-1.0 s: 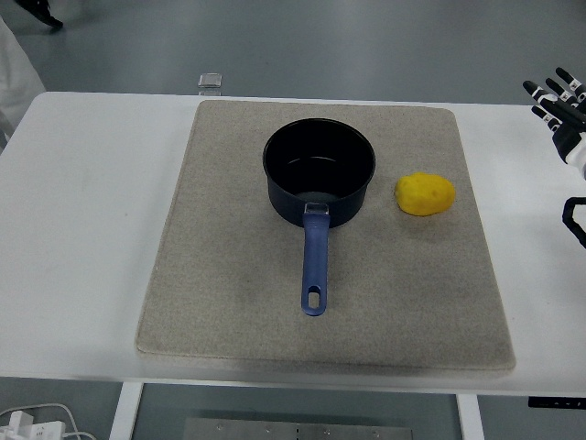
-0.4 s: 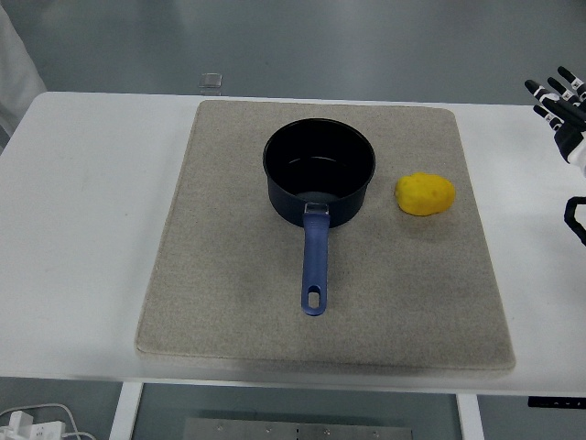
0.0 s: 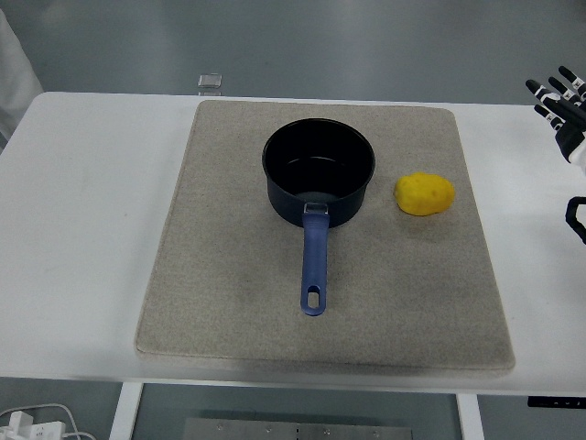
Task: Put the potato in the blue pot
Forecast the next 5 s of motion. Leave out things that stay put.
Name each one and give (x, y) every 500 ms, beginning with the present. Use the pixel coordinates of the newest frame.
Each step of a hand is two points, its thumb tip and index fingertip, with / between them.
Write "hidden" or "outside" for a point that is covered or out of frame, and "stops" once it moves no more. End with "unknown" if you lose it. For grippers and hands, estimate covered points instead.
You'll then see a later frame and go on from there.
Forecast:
yellow potato: (425, 194) (425, 194) (425, 194) (425, 194) (425, 194) (425, 194) (425, 194) (426, 195) (427, 196) (424, 190) (430, 172)
white and black robot hand: (527, 82)/(560, 68) (525, 83)/(558, 68) (508, 94)/(540, 70) (460, 135)/(477, 80) (430, 192)/(428, 128) (430, 214)/(423, 152) (418, 218)/(410, 158) (420, 225)/(409, 171) (420, 221)/(409, 175) (419, 213)/(409, 169) (425, 196)/(417, 150)

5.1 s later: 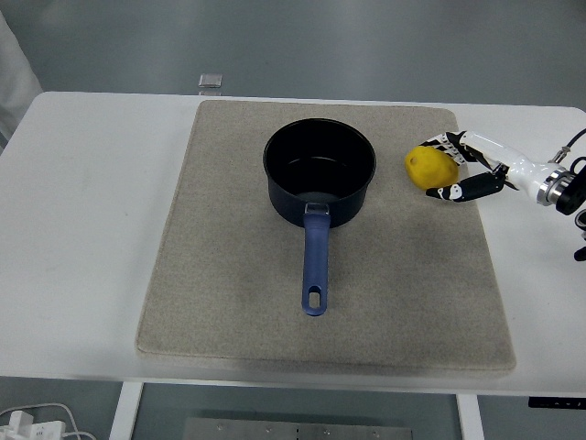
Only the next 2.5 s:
yellow potato: (431, 169) (401, 131) (338, 117) (321, 132) (327, 128) (313, 161)
white and black robot hand: (427, 192)/(418, 147) (397, 156)/(389, 106) (335, 142)/(325, 90) (320, 156)/(309, 106) (324, 153)/(311, 96) (336, 149)/(323, 84)

